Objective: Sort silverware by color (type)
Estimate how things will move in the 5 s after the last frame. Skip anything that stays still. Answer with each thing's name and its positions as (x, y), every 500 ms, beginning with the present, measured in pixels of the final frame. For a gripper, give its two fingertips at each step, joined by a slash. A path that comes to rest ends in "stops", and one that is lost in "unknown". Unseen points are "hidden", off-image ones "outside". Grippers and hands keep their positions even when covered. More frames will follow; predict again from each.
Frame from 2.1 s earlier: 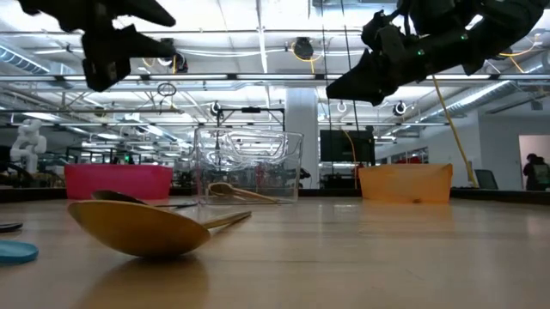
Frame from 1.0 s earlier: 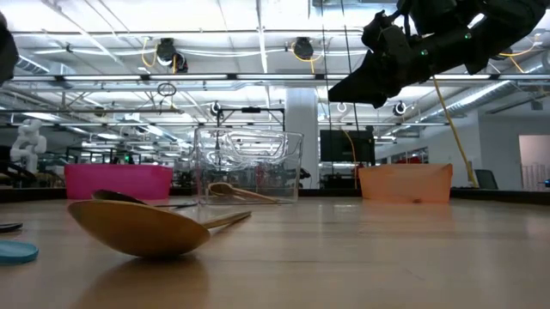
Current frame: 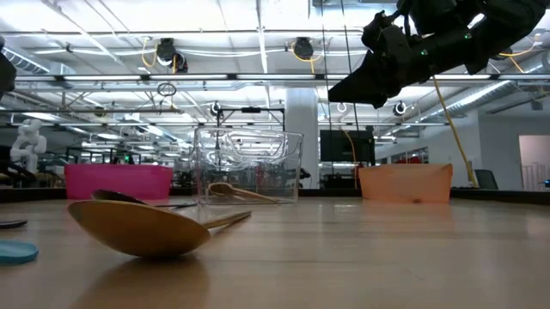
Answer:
slim dark metal spoon: (9, 224) (91, 175) (174, 126) (242, 87) (248, 88) (253, 89) (255, 89) (255, 89) (268, 93) (282, 97) (295, 100)
robot's left gripper: outside outside (162, 79)/(162, 79) (252, 88)/(251, 88) (260, 88)/(260, 88) (261, 88)/(261, 87) (265, 85)/(265, 85) (265, 84)/(265, 84) (265, 84)/(265, 84) (266, 84)/(264, 84) (242, 45)/(239, 44)
robot's right gripper: (328, 94)/(328, 98) (324, 77)/(323, 85) (340, 22)/(335, 35) (341, 41)/(339, 46) (313, 28)/(312, 32) (292, 58)/(291, 60) (286, 88)/(284, 86) (286, 91)/(285, 90) (286, 92)/(285, 91) (295, 93)/(294, 92) (333, 85)/(332, 85)

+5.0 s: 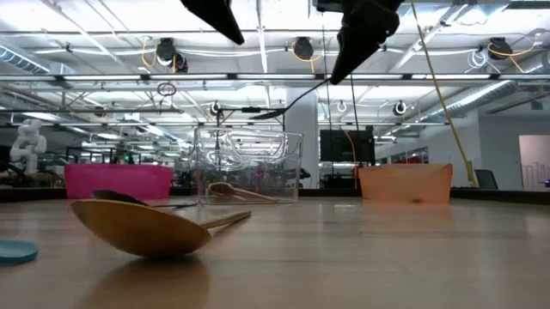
slim dark metal spoon: (295, 100) (375, 115) (400, 134) (412, 154) (420, 171) (423, 179) stops
robot's left gripper: (242, 45)/(239, 44) (232, 44)/(230, 44) (230, 43)/(228, 43) (227, 47)/(225, 47) (224, 50)/(221, 50) (216, 57)/(214, 56) (185, 93)/(184, 91) (167, 77)/(165, 74) (124, 34)/(116, 25) (97, 2)/outside (99, 1)/outside
robot's right gripper: (333, 85)/(332, 85) (392, 107)/(394, 107) (425, 134)/(428, 133) (419, 149)/(422, 148) (412, 158)/(422, 155) (406, 147)/(416, 145) (354, 111)/(358, 116) (301, 58)/(297, 68) (227, 43)/(221, 54) (216, 143)/(198, 136) (203, 242)/(184, 229)

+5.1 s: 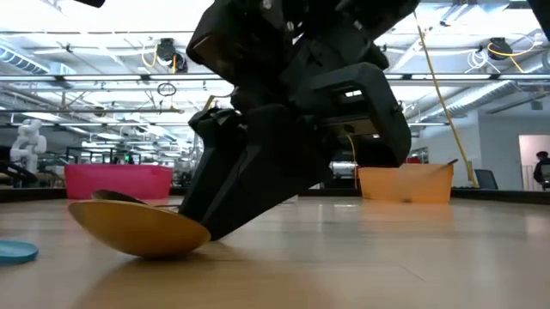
large golden wooden spoon: (155, 227) (182, 187) (209, 147) (239, 86) (236, 64) (222, 53) (213, 74) (229, 110) (233, 127) (235, 140) (236, 159)
robot's left gripper: (99, 1)/outside outside (123, 2)/outside (126, 27)/(122, 31) (126, 33)/(124, 39) (131, 17)/(131, 25) (139, 8)/(141, 17) (139, 14)/(141, 21) stops
robot's right gripper: (205, 248)/(185, 237) (216, 260)/(214, 259) (220, 186)/(220, 186) (221, 76)/(221, 77) (213, 59)/(213, 60) (211, 44)/(212, 45) (197, 62)/(198, 63) (222, 112)/(223, 112) (224, 128)/(224, 128) (229, 146)/(229, 146) (227, 160)/(228, 160)

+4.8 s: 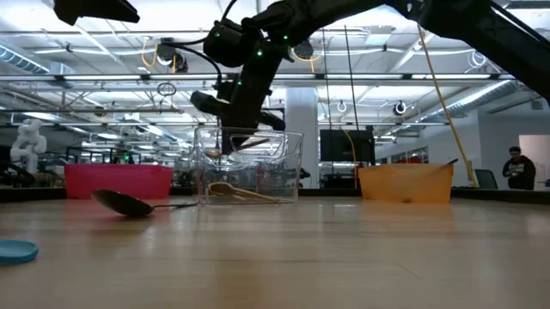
large golden wooden spoon: (235, 148) (237, 177) (239, 188) (241, 188) (241, 188) (230, 187) (217, 186) stops
clear plastic bin: (248, 166) (248, 166) (248, 166) (248, 166) (248, 166) (240, 164) (231, 162) stops
light brown wooden spoon: (240, 192) (240, 192) (240, 193) (240, 193) (240, 193) (233, 193) (225, 194) stops
robot's left gripper: (136, 16)/(138, 22) (134, 13)/(136, 19) (134, 12)/(136, 18) (134, 12)/(136, 18) (135, 14)/(137, 20) (137, 22)/(140, 20) (126, 35)/(126, 30) (129, 29)/(130, 22) (103, 40)/(100, 35) (124, 92)/(122, 92) (147, 140)/(147, 140)
robot's right gripper: (226, 154)/(227, 154) (229, 174)/(230, 174) (229, 183)/(231, 183) (224, 184)/(237, 184) (220, 148)/(232, 147) (189, 129)/(197, 123) (192, 125)/(197, 116) (213, 89)/(217, 82) (302, 85)/(298, 79) (345, 94)/(341, 90) (370, 92)/(367, 90)

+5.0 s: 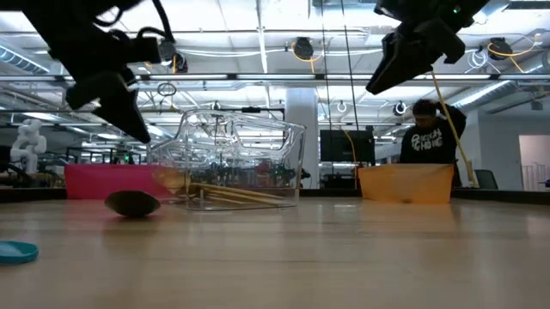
large golden wooden spoon: (215, 186) (215, 187) (215, 187) (215, 187) (214, 187) (216, 187) (228, 187) (239, 187) (239, 187) (241, 187) (248, 189)
clear plastic bin: (229, 161) (229, 162) (229, 162) (228, 162) (226, 162) (227, 162) (233, 163) (240, 164) (240, 164) (240, 165) (246, 168)
light brown wooden spoon: (223, 194) (223, 194) (223, 195) (222, 195) (220, 195) (222, 195) (230, 194) (239, 193) (239, 193) (241, 193) (253, 191)
robot's left gripper: (147, 140)/(147, 140) (160, 144)/(160, 144) (126, 151)/(126, 151) (161, 144)/(161, 144) (127, 136)/(127, 136) (139, 163)/(139, 163) (188, 149)/(188, 149) (204, 118)/(204, 118) (191, 92)/(191, 92) (199, 129)/(199, 129) (210, 142)/(210, 142)
robot's right gripper: (370, 92)/(367, 90) (366, 88)/(364, 87) (365, 94)/(364, 93) (365, 96)/(364, 94) (365, 95)/(364, 94) (368, 107)/(368, 104) (371, 113)/(370, 110) (365, 109)/(364, 106) stops

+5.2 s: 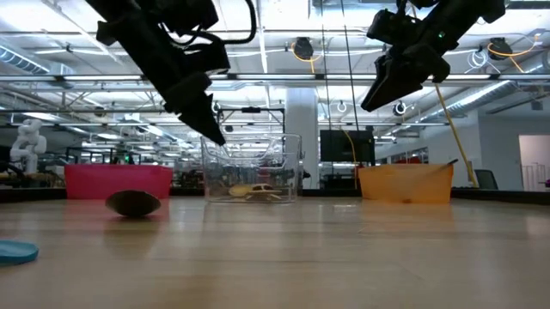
wide-bowled metal spoon: (134, 203) (134, 203) (134, 203) (134, 203) (134, 203) (134, 203) (134, 203) (134, 203) (135, 203) (153, 204) (189, 168)
robot's left gripper: (222, 142)/(222, 142) (223, 138)/(223, 138) (205, 109)/(205, 109) (195, 112)/(195, 112) (167, 131)/(167, 131) (152, 135)/(149, 135) (166, 158)/(145, 160) (159, 191)/(127, 196) (159, 213)/(124, 217) (146, 215)/(144, 216) (181, 172)/(180, 173)
robot's right gripper: (366, 109)/(363, 108) (324, 111)/(320, 112) (286, 145)/(286, 145) (294, 156)/(294, 156) (305, 171)/(305, 171) (319, 153)/(319, 153) (332, 148)/(332, 148) (338, 150)/(338, 150) (352, 156)/(352, 156) (352, 155)/(352, 155) (348, 153)/(348, 153)

